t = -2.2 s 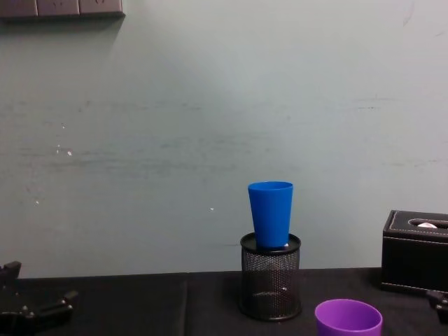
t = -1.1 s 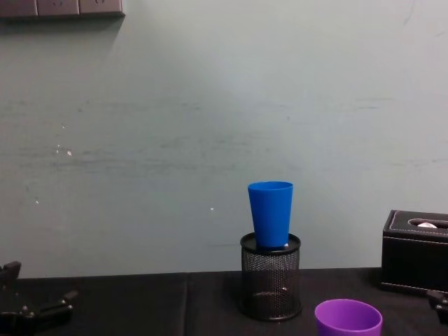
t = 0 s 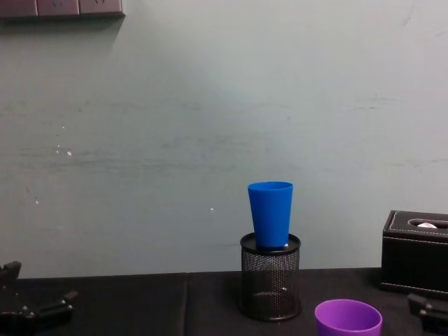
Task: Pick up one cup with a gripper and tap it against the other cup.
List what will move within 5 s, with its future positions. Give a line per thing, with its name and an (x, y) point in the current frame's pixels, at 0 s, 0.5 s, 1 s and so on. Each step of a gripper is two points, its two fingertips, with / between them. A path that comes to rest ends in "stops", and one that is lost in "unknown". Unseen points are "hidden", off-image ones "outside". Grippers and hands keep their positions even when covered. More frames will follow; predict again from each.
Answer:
robot's right gripper: (412, 304)/outside (401, 332)/outside outside/(420, 307) outside/(394, 312) (333, 335)/(383, 303) (325, 331)/(374, 302) (313, 332)/(363, 303) outside/(362, 308) outside/(360, 310) outside/(359, 310) (316, 334)/(353, 312)

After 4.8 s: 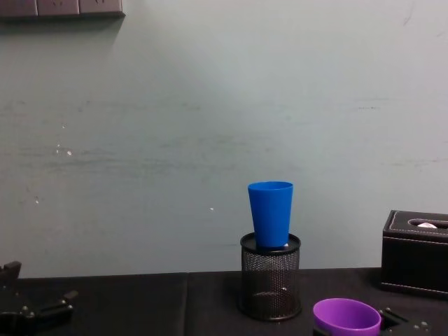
purple plastic cup: (346, 330) (347, 330) (351, 323) (359, 311) (370, 294) (367, 281) (364, 271) (353, 255) (337, 238) (321, 220) (313, 213)
robot's right gripper: (315, 335)/(354, 312) (317, 333)/(352, 313) (323, 327)/(357, 306) (330, 307)/(365, 284) (341, 289)/(378, 268) (335, 265)/(372, 246) (340, 259)/(375, 241) (327, 242)/(360, 224) (315, 225)/(346, 208) (298, 209)/(328, 193) (291, 202)/(321, 186)

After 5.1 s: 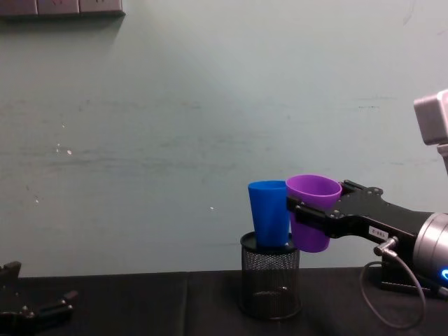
purple plastic cup: (312, 212) (310, 211) (306, 208) (305, 205) (301, 204) (304, 206) (308, 208) (313, 212) (322, 221) (331, 229) (339, 243)
robot's right gripper: (290, 201)/(320, 185) (288, 202)/(317, 185) (285, 198)/(313, 181) (284, 195)/(311, 179) (281, 194)/(307, 178) (280, 194)/(306, 178) (283, 192)/(309, 175) (291, 199)/(319, 182) (295, 203)/(324, 186) (303, 212)/(332, 194) (313, 228)/(344, 209)

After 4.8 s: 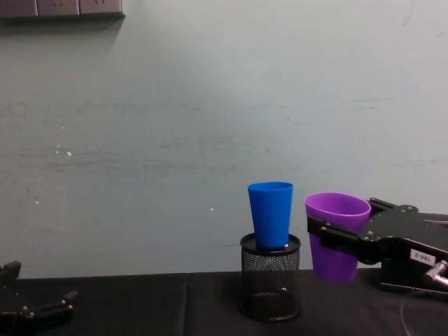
purple plastic cup: (337, 235) (342, 257) (348, 280) (353, 302) (354, 311) (354, 316) (354, 323) (352, 326) stops
robot's right gripper: (311, 223)/(341, 204) (314, 244)/(345, 225) (320, 266)/(352, 247) (324, 292)/(357, 272) (325, 303)/(358, 282) (325, 310)/(358, 288) (324, 323)/(357, 300) (324, 328)/(356, 306) (322, 330)/(355, 308) stops

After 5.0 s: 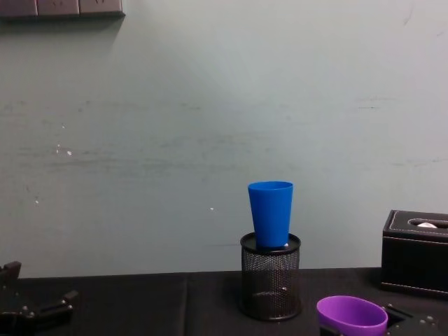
robot's right gripper: (323, 332)/(355, 310) (323, 332)/(355, 310) (323, 332)/(355, 310) (323, 332)/(355, 310) outside/(362, 306) outside/(362, 306) (318, 325)/(364, 294) (325, 296)/(372, 266) (370, 272)/(425, 249) (397, 290)/outside (399, 303)/outside

